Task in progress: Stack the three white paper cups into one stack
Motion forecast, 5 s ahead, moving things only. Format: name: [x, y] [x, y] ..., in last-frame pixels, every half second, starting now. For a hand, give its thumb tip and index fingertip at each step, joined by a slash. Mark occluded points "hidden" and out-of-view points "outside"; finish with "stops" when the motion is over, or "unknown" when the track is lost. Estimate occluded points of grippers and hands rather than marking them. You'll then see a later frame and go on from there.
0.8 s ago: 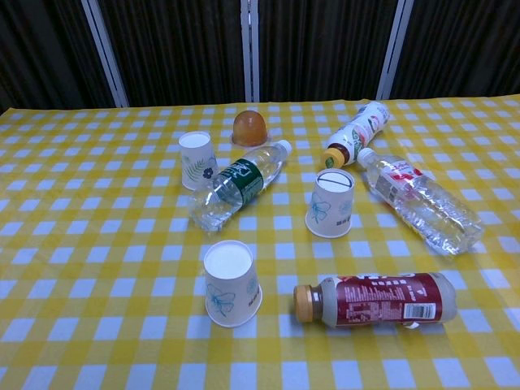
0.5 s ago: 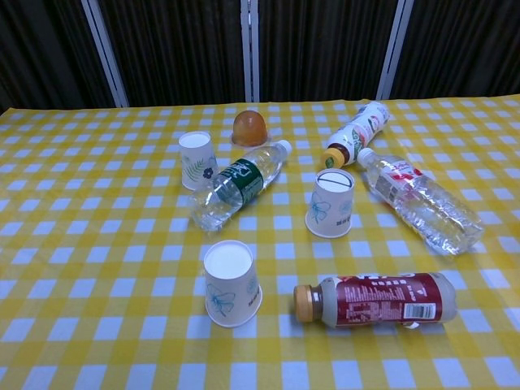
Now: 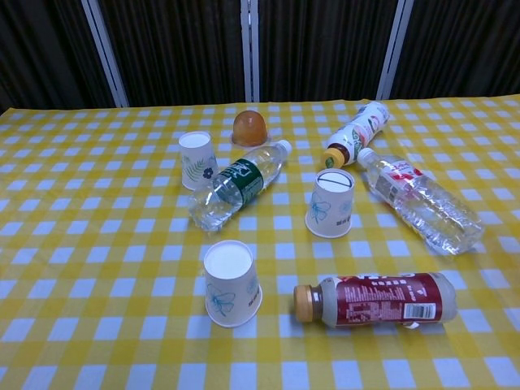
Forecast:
white paper cup with black line marking: [331, 203] [331, 203] [331, 203] [331, 203] [331, 200] [290, 213] [257, 224] [240, 249] [232, 275] stops
right robot hand: outside [418, 163]/[362, 98] [366, 188]/[318, 135] [346, 206]/[305, 161] [342, 200]/[313, 167] [306, 213]/[263, 174] [275, 226]/[224, 184] [263, 245]/[194, 181] [302, 235]/[208, 135] [355, 193]/[266, 90] outside

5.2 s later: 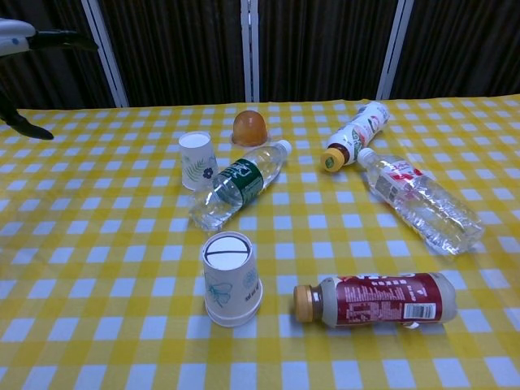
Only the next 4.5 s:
white paper cup with fern and flower print: [198, 161] [198, 161] [198, 160] [192, 148] [179, 137] [181, 184] [213, 226] [226, 262] [231, 272] [231, 272]
left robot hand: [52, 136]/[97, 48] [149, 145]/[180, 94] [182, 156]/[204, 121] [181, 143]/[195, 116] [160, 131]/[180, 99] [153, 177]/[188, 139] [176, 217]/[222, 174] [173, 242]/[238, 178] [167, 232]/[254, 131] outside

